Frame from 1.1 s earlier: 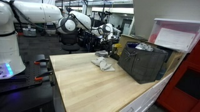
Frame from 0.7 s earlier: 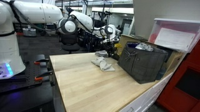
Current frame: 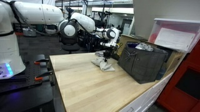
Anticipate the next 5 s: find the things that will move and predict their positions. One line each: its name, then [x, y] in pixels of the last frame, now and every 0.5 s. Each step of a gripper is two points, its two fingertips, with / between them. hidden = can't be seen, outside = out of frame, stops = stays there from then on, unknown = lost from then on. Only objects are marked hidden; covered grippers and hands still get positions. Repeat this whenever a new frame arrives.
light grey towel: [103, 64] [104, 65] [108, 67] [112, 70] [112, 72] [109, 71] [105, 70] stops
gripper: [105, 62]/[105, 62] [104, 66]/[104, 66] [112, 69]/[111, 69] [116, 73]/[116, 73] [114, 75]/[114, 75] [109, 73]/[109, 73] [102, 68]/[102, 68] [103, 67]/[103, 67] [107, 70]/[107, 70] [106, 73]/[106, 73] [106, 76]/[106, 76]

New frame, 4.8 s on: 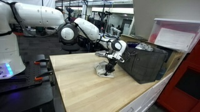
light grey towel: [104, 70] [105, 71] [112, 78] stops
gripper: [106, 76]/[105, 76] [108, 79]/[108, 79] [117, 87]/[117, 87] [124, 85]/[121, 84] [129, 75]/[122, 73] [128, 68]/[122, 66] [128, 68]/[121, 65] [127, 59]/[120, 56] [128, 49]/[121, 46] [129, 41]/[121, 39] [129, 35]/[122, 33]

